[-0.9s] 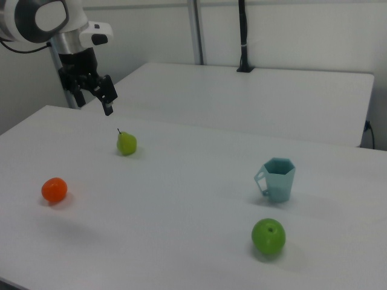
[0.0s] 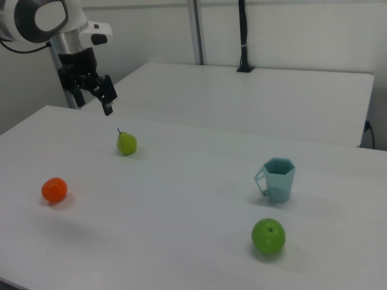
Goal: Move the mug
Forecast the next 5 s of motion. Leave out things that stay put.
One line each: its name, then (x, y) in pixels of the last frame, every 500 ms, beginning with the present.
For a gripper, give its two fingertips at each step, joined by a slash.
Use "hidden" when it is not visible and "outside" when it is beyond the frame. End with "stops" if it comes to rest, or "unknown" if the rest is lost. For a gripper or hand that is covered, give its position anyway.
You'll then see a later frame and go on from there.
gripper: (108, 114)/(83, 106) (116, 116)/(92, 109) (163, 117)/(143, 106) (214, 137)/(198, 122) (238, 168)/(225, 153) (257, 183)/(247, 166) (265, 188)/(254, 171) (268, 192)/(258, 175) (266, 191)/(258, 178) (264, 189)/(260, 182) (264, 187)/(261, 182)

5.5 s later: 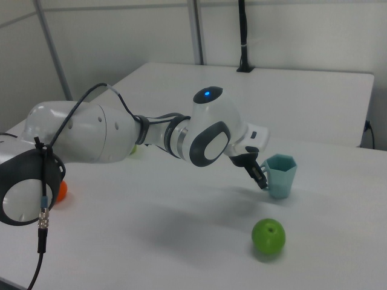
light blue hexagonal mug: (278, 176) (260, 146) (240, 118) (192, 143) (145, 168) (125, 187) (144, 199) (154, 207) (153, 208) stops
gripper: (264, 187)/(260, 182) (260, 172)/(256, 168) (226, 128)/(221, 124) (162, 119)/(157, 116) (114, 164)/(107, 162) (113, 206)/(105, 206) (141, 215)/(134, 214) (149, 220)/(141, 219) (150, 224)/(138, 222) (153, 224)/(124, 219) (143, 173)/(112, 168)

